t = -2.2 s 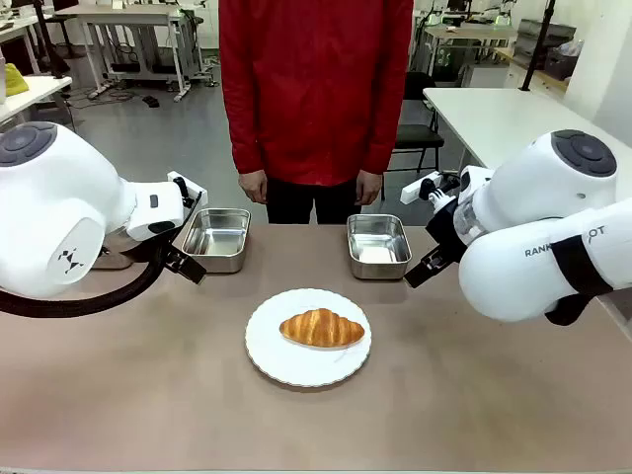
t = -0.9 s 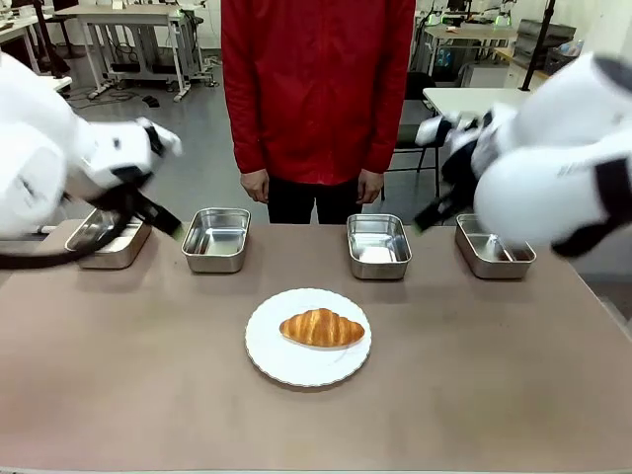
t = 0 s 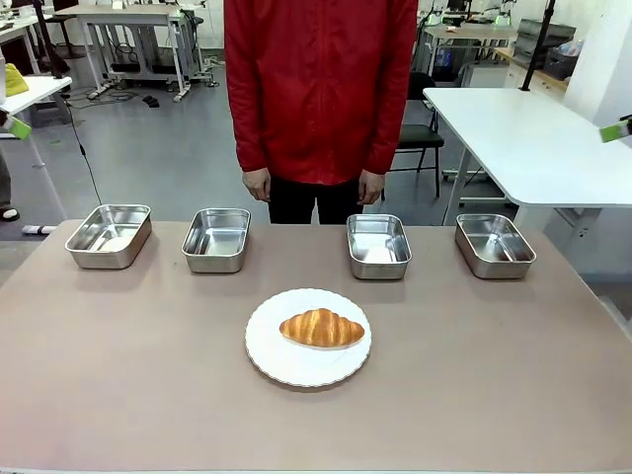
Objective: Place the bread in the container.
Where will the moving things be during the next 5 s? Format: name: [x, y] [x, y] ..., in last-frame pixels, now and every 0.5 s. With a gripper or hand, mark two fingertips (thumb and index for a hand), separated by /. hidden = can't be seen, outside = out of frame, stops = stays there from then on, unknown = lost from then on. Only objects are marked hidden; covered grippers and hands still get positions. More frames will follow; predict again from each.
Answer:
robot's left gripper: [25, 153]/[7, 137] [20, 155]/[3, 138] outside outside outside outside outside [2, 143]/outside stops
robot's right gripper: [616, 141]/[594, 150] [622, 146]/[600, 154] outside/[622, 142] outside outside/[624, 122] outside/[613, 131] stops

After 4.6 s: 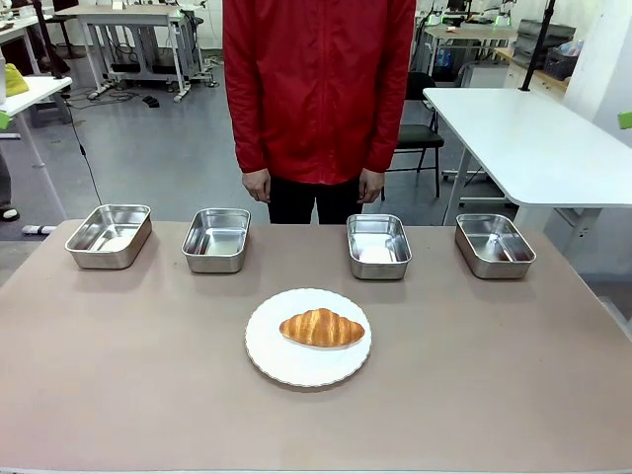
hand on the left: [268, 196]/[268, 201] [268, 196]/[268, 201] [269, 196]/[268, 201] [259, 194]/[258, 201] [212, 187]/[202, 198] [164, 180]/[147, 195] [155, 175]/[138, 193] [157, 173]/[140, 194] [163, 172]/[146, 192] [158, 172]/[140, 192] [151, 173]/[133, 193]
hand on the right: [360, 197]/[358, 202] [360, 197]/[358, 202] [361, 197]/[359, 203] [362, 197]/[360, 203] [363, 197]/[361, 203] [364, 197]/[362, 203] [368, 196]/[366, 202] [382, 196]/[379, 202] [390, 196]/[387, 203] [380, 197]/[377, 203] [364, 198]/[362, 203]
robot's left gripper: [2, 142]/outside [2, 142]/outside [2, 142]/outside [2, 142]/outside [2, 142]/outside [2, 142]/outside [2, 142]/outside [28, 142]/[7, 131] [51, 142]/[29, 132] [61, 148]/[40, 137] [166, 241]/[163, 220]

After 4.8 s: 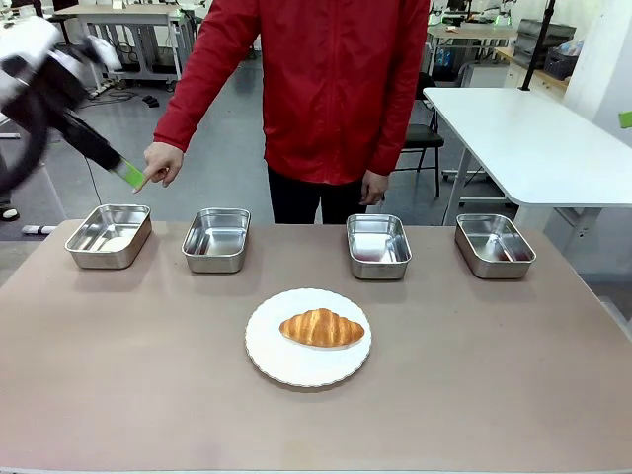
robot's left gripper: [129, 195]/[117, 180] [203, 303]/[212, 277] [223, 331]/[240, 300] [245, 325]/[260, 290] [292, 348]/[308, 309] [308, 358]/[323, 321] [307, 363]/[321, 326] [307, 367]/[323, 330] [310, 364]/[325, 325] [308, 360]/[323, 320] [305, 361]/[320, 322]

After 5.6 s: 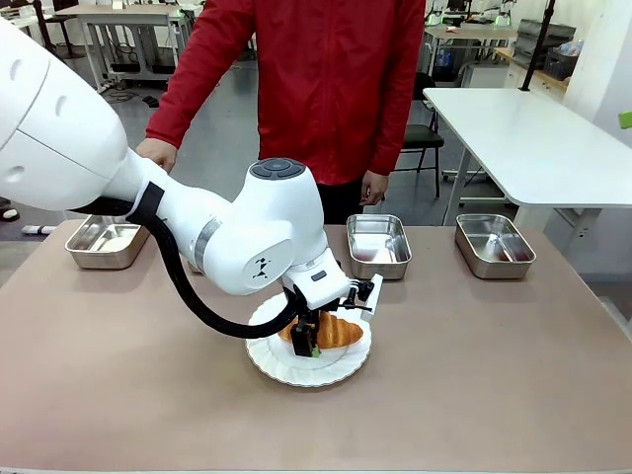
golden croissant: [320, 331] [321, 330] [310, 287] [212, 233] [124, 207] [121, 202] [96, 197] [97, 210] [104, 220] [113, 230] [120, 238]
robot's left gripper: [306, 364]/[317, 334] [309, 357]/[316, 337] [310, 331]/[315, 310] [220, 239]/[210, 220] [125, 235]/[105, 222] [124, 224]/[102, 215] [111, 221]/[88, 218] [102, 232]/[80, 229] [124, 245]/[93, 239] [125, 242]/[89, 235] [125, 234]/[88, 227]

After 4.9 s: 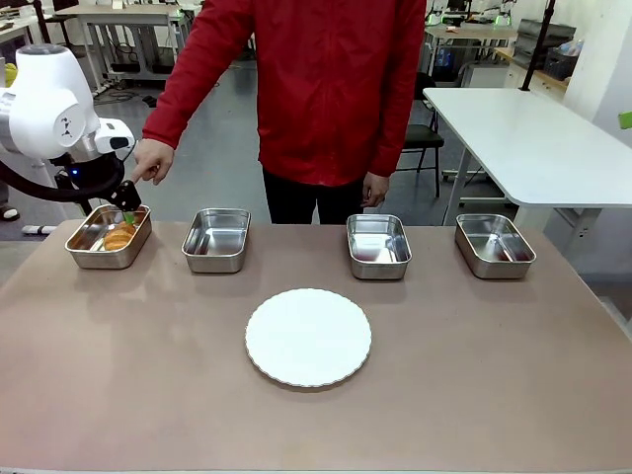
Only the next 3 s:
hand on the left: [142, 169]/[126, 188] [142, 171]/[126, 190] [141, 173]/[135, 189] [196, 181]/[193, 192] [266, 190]/[263, 196] stops
robot's left gripper: [125, 236]/[88, 228] [126, 235]/[89, 228] [126, 236]/[89, 229] [126, 236]/[89, 228] [124, 231]/[87, 224] [102, 217]/[57, 210] [79, 234]/[28, 227]

